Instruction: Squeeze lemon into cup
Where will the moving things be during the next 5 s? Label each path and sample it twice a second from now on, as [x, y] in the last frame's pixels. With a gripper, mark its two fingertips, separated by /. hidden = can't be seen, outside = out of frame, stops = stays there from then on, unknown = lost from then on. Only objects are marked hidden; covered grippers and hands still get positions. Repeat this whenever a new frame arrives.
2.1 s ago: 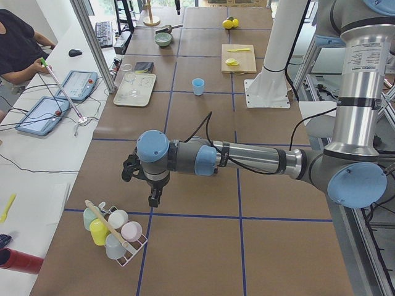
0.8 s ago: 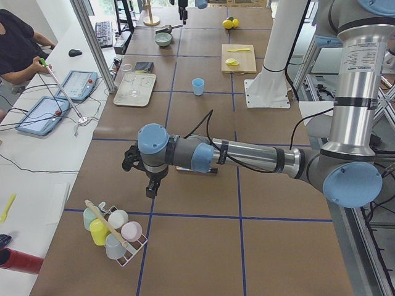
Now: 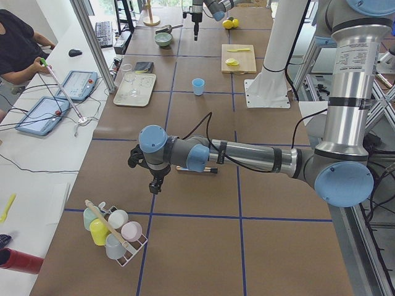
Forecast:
robot's right gripper: [200, 46]/[201, 43] [218, 56]/[220, 52] [230, 61]/[231, 55] [232, 63]/[233, 56] [232, 63]/[233, 57] [231, 64]/[232, 58] [230, 65]/[231, 59] [229, 66]/[230, 60] [228, 66]/[229, 62] [227, 64]/[227, 61] [225, 62]/[226, 59]

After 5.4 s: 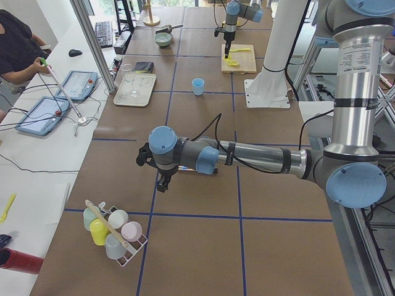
yellow lemon slice: [228, 59] [220, 59] [211, 60] [203, 62] [198, 72] hidden hidden hidden hidden hidden hidden
robot's left gripper: [166, 188]/[175, 169] [167, 188]/[177, 169] [168, 188]/[178, 169] [169, 189]/[179, 170] [170, 188]/[179, 169] [170, 187]/[179, 168] [170, 187]/[179, 168] [170, 187]/[179, 168] [174, 180]/[181, 163] [175, 175]/[180, 160] [178, 176]/[181, 163]
robot's right gripper: [226, 60]/[226, 58] [222, 59]/[223, 57] [211, 60]/[213, 58] [198, 65]/[200, 63] [194, 74]/[197, 72] [198, 79]/[200, 76] [197, 80]/[200, 77] [196, 80]/[201, 75] [191, 65]/[197, 61] [191, 57]/[195, 52] [191, 57]/[195, 52]

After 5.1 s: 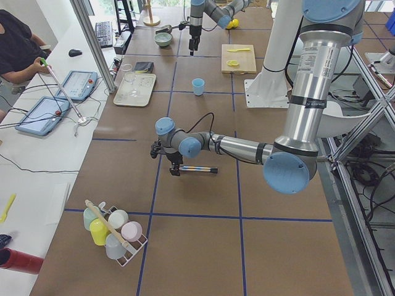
metal muddler with black tip: [197, 169] [197, 167] [196, 163] [194, 131] [193, 100] [192, 77] [191, 68] [189, 67] [188, 66] [190, 69] [194, 73]
robot's left gripper: [178, 176]/[181, 164] [180, 173]/[181, 168] [179, 165]/[181, 160] [175, 134]/[177, 131] [176, 88]/[179, 85] [175, 59]/[178, 56] [176, 52]/[179, 48] [180, 46]/[183, 43] [179, 52]/[181, 49] [185, 58]/[187, 55] [189, 64]/[191, 61]
robot's right gripper: [191, 57]/[195, 52] [191, 57]/[195, 53] [191, 57]/[195, 52] [191, 54]/[195, 50] [187, 47]/[191, 44] [183, 41]/[187, 38] [181, 39]/[185, 35] stops

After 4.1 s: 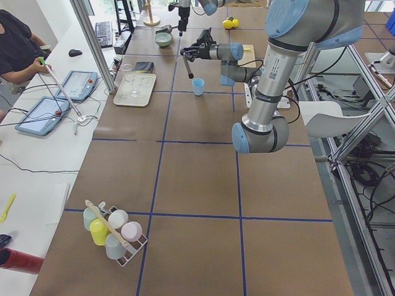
metal muddler with black tip: [188, 66] [191, 70] [194, 73] [195, 74] [196, 76] [189, 79] [181, 82] [173, 85] [179, 110] [188, 140] [194, 159]
robot's left gripper: [180, 53]/[182, 50] [186, 59]/[188, 56] [189, 66]/[191, 63] [191, 70]/[192, 68] [191, 66]/[193, 63] [186, 46]/[189, 42] [174, 49]/[176, 46] [159, 75]/[162, 72] [162, 112]/[163, 108] [174, 154]/[174, 150] [176, 163]/[176, 159]

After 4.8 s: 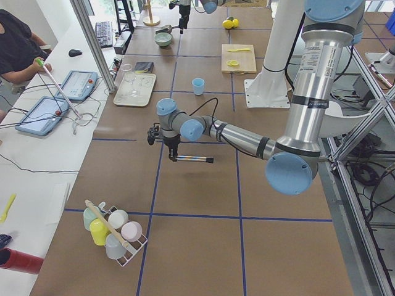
robot's left gripper: [175, 162]/[175, 158] [178, 162]/[179, 158] [181, 163]/[182, 159] [182, 165]/[183, 161] [180, 160]/[182, 151] [162, 158]/[170, 144] [156, 194]/[166, 175] [165, 210]/[172, 189] [169, 211]/[175, 189] stops
robot's right gripper: [182, 35]/[185, 31] [182, 35]/[185, 31] [182, 35]/[185, 31] [182, 35]/[185, 31] [182, 34]/[185, 29] [182, 23]/[185, 19] [185, 12]/[187, 7] [188, 8]/[189, 3] stops

